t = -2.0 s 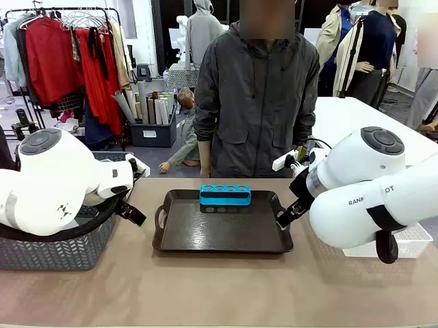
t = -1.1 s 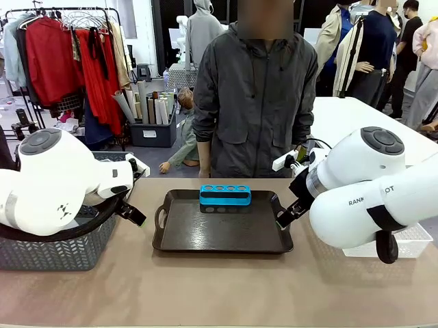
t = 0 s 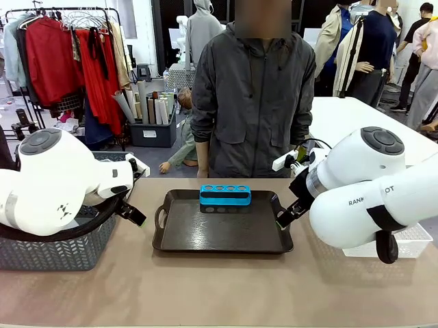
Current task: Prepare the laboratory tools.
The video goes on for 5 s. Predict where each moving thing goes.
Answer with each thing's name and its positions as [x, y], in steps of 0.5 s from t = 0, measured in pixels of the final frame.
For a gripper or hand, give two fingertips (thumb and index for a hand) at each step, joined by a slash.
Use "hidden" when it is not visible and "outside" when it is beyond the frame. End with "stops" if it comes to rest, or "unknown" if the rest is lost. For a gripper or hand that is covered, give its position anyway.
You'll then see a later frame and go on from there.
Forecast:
hand on the right: outside outside outside outside outside [285, 184]/[289, 192] [287, 181]/[292, 188] [296, 176]/[302, 183] [317, 163]/[325, 166] [356, 198]/[363, 201] [365, 208]/[381, 215]
robot's left gripper: [142, 225]/[120, 211] [151, 220]/[130, 205] [164, 202]/[146, 189] [160, 179]/[146, 168] [159, 150]/[144, 140] [165, 145]/[149, 134] [165, 145]/[150, 135] [165, 145]/[150, 135] [165, 145]/[150, 135] [139, 140]/[118, 128] [115, 145]/[91, 136]
robot's right gripper: [294, 203]/[273, 218] [287, 206]/[266, 222] [271, 193]/[251, 205] [278, 158]/[259, 168] [285, 133]/[266, 142] [301, 125]/[283, 133] stops

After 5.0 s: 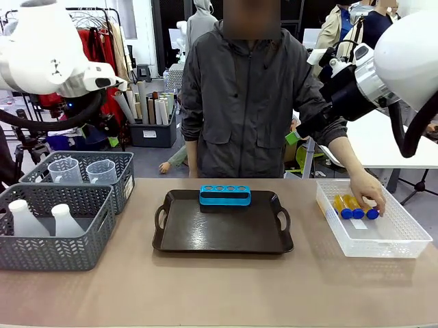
clear plastic measuring cup: [102, 174] [102, 174] [102, 174] [102, 174] [102, 174] [105, 171] [107, 168] [119, 153] [133, 134] [151, 128] [170, 132]
yellow test tube with blue cap: [365, 207] [358, 173] [299, 121] [253, 84] [243, 67] [242, 41] [240, 15] [241, 15] [242, 21] [244, 52] [245, 98]
hand on the right: [365, 208]/[381, 215] [355, 174]/[372, 175] [294, 116]/[301, 115] [255, 80]/[257, 71] [248, 63]/[248, 51] [247, 35]/[247, 28] [246, 8]/[247, 5] [247, 6]/[247, 1] [249, 10]/[248, 2] [249, 41]/[249, 31] [249, 88]/[249, 77]
robot's left gripper: [115, 145]/[91, 136] [114, 150]/[89, 142] [104, 165]/[79, 161] [107, 177]/[82, 175] [110, 187]/[88, 185] [105, 185]/[95, 184] [101, 178]/[97, 178] [107, 157]/[103, 156] [121, 141]/[117, 139] [137, 130]/[135, 128] [148, 132]/[146, 130]

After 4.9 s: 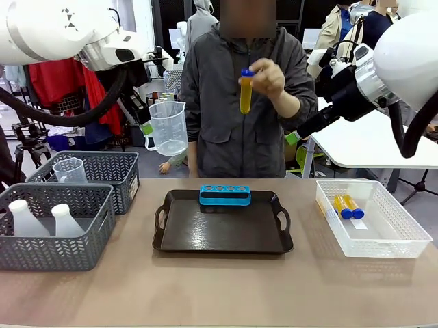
clear plastic measuring cup: [168, 128] [181, 147] [195, 166] [202, 176] [200, 173] [200, 173] [206, 176] [231, 192] [250, 214] [252, 216] [253, 217]
yellow test tube with blue cap: [246, 91] [244, 126] [243, 162] [242, 184] stops
yellow test tube with blue cap: [353, 206] [353, 206] [353, 206] [353, 206] [353, 206] [353, 206] [353, 206] [353, 206] [354, 207] [360, 197] [304, 142]
hand on the right: [249, 81]/[250, 69] [247, 116]/[248, 107] [245, 151]/[246, 146] [253, 169]/[250, 165] [275, 163]/[263, 157] [289, 172]/[287, 173] [306, 161]/[311, 165] [339, 188]/[347, 192] [354, 208]/[365, 216] [357, 200]/[370, 204] [302, 135]/[311, 137]
robot's left gripper: [150, 132]/[148, 130] [152, 141]/[150, 139] [176, 166]/[174, 164] [188, 184]/[187, 181] [183, 175]/[182, 173] [183, 175]/[181, 173] [185, 177]/[183, 174] [218, 191]/[217, 188] [232, 211]/[232, 208] [236, 215]/[235, 212] [236, 217]/[235, 207]

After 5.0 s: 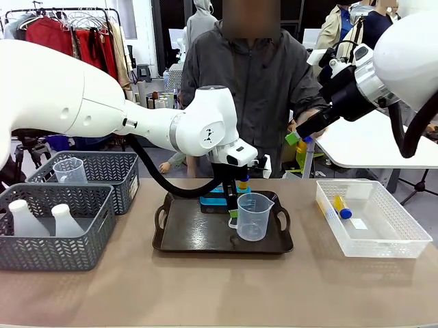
yellow test tube with blue cap: [304, 142] [279, 96] [254, 50] [235, 13] [234, 7] [234, 15] [232, 65] [227, 149] [229, 166] [231, 184] [231, 187]
hand on the right: [302, 135]/[311, 137] [280, 88]/[286, 88] [258, 41]/[261, 39] [241, 3]/[241, 0] [241, 0]/[241, 0] [240, 8]/[240, 6] [235, 55]/[235, 46] [229, 141]/[229, 137] [246, 147]/[239, 141] [263, 153]/[249, 145] [283, 162]/[274, 157]
robot's left gripper: [236, 217]/[235, 207] [235, 212]/[234, 194] [227, 198]/[225, 180] [199, 170]/[188, 153] [153, 158]/[133, 146] [110, 164]/[86, 153] [110, 166]/[85, 157] [95, 176]/[69, 168] [42, 179]/[8, 175] [28, 196]/outside [32, 208]/outside

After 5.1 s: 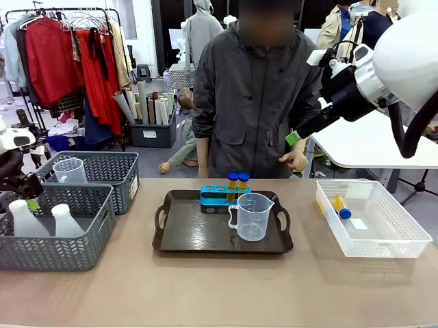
white conical flask: [29, 225] [29, 225] [30, 225] [31, 225] [36, 196] [42, 166] [53, 143] [66, 122] [72, 122] [105, 122] [148, 129]
yellow test tube with blue cap: [342, 206] [339, 194] [336, 182] [333, 169] [289, 119] [244, 69] [237, 34] [239, 3] [240, 4] [240, 8] [237, 34]
hand on the right: [287, 164]/[279, 160] [301, 166]/[301, 162] [315, 168]/[323, 165] [328, 170]/[344, 167] [283, 115]/[296, 108] [237, 60]/[248, 49] outside outside outside outside [242, 23]/[242, 14]
robot's left gripper: [33, 209]/outside [34, 210]/[2, 209] [28, 214]/[11, 213] [29, 212]/[15, 211] [33, 193]/[19, 192] [41, 154]/[25, 151] [48, 117]/[34, 114] [63, 99]/[50, 95] [64, 100]/[51, 96] [105, 98]/[93, 93] [152, 111]/[143, 105]

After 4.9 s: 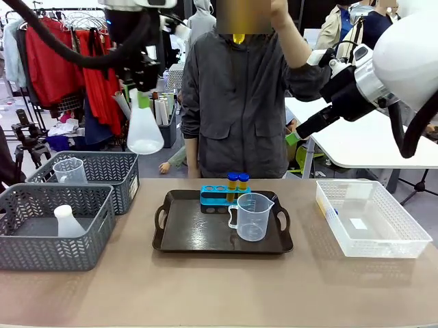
white conical flask: [144, 126] [166, 141] [174, 145] [170, 140] [169, 141] [169, 142] [169, 142] [176, 152] [187, 172] [190, 187] [186, 197]
yellow test tube with blue cap: [239, 20] [228, 87] [221, 141] [219, 173] [220, 181] [220, 187] stops
hand on the right: [245, 9]/[245, 0] [229, 79]/[229, 69] [221, 137]/[220, 129] [226, 167]/[223, 161] [255, 168]/[248, 163] [279, 168]/[268, 164] outside outside outside [314, 171]/[321, 175] [328, 200]/[339, 207]
robot's left gripper: [144, 107]/[134, 101] [174, 126]/[166, 121] [177, 127]/[169, 121] [171, 122]/[162, 116] [171, 123]/[163, 118] [171, 123]/[163, 118] [171, 123]/[163, 118] [175, 129]/[167, 124] [194, 156]/[188, 149] [195, 175]/[189, 168] [190, 185]/[184, 177]

